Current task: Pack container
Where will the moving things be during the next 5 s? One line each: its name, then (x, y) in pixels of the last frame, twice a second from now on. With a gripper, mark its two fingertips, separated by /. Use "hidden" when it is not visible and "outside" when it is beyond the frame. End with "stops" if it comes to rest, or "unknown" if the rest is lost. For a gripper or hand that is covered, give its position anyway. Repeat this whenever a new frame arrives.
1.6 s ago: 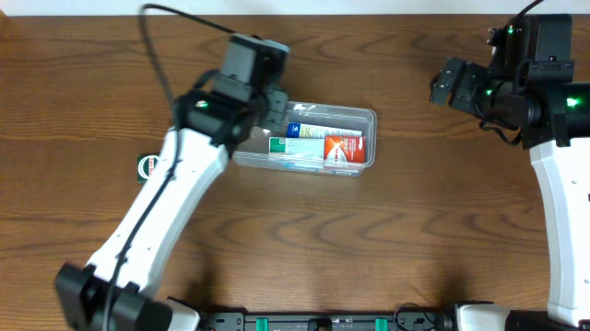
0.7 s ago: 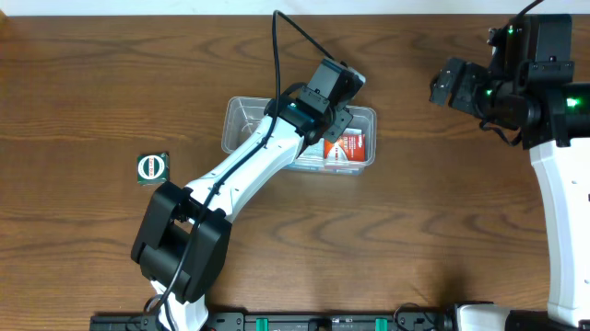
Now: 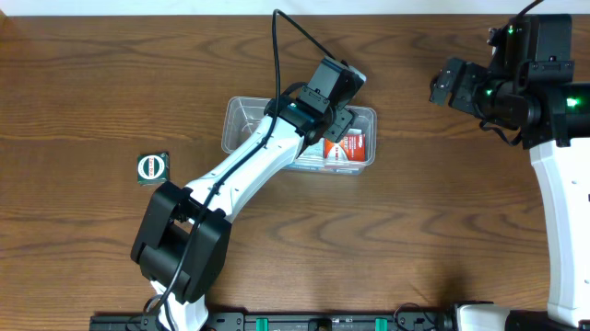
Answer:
robot's left gripper: (334, 91)/(357, 110) (333, 95)/(345, 104) (353, 104)/(360, 113) (364, 111)/(369, 121) (345, 84)/(370, 123) (177, 81)/(230, 92) (116, 168)/(163, 151) (133, 169)/(175, 159) (133, 165)/(174, 156) (146, 169)/(171, 164) (138, 147)/(164, 143)

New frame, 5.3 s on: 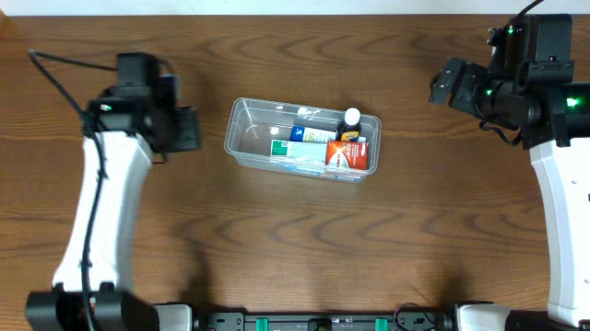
robot's left gripper: (174, 121)/(202, 121) (277, 122)/(303, 127) (310, 139)/(334, 146) (305, 140)/(340, 150) (256, 116)/(300, 121) (166, 133)/(232, 151) (98, 239)/(171, 259) (82, 277)/(156, 294) (113, 223)/(179, 226) (127, 194)/(182, 184) (135, 193)/(188, 184)

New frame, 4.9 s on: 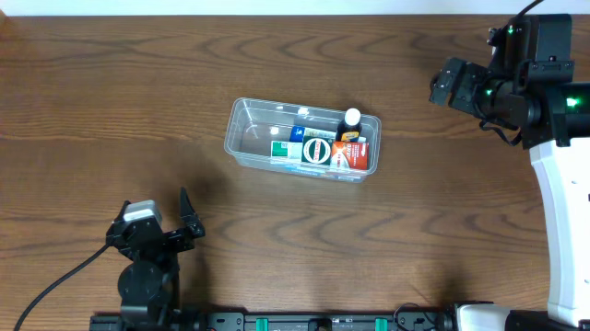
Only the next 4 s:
robot's left gripper: (131, 192)/(185, 183) (146, 197)/(196, 190) stops
robot's right gripper: (434, 80)/(483, 99) (434, 80)/(483, 99) (434, 80)/(483, 99) (434, 85)/(483, 103) (456, 166)/(511, 172) (445, 210)/(494, 216) (432, 213)/(476, 219) (429, 217)/(472, 223) (429, 217)/(472, 223)

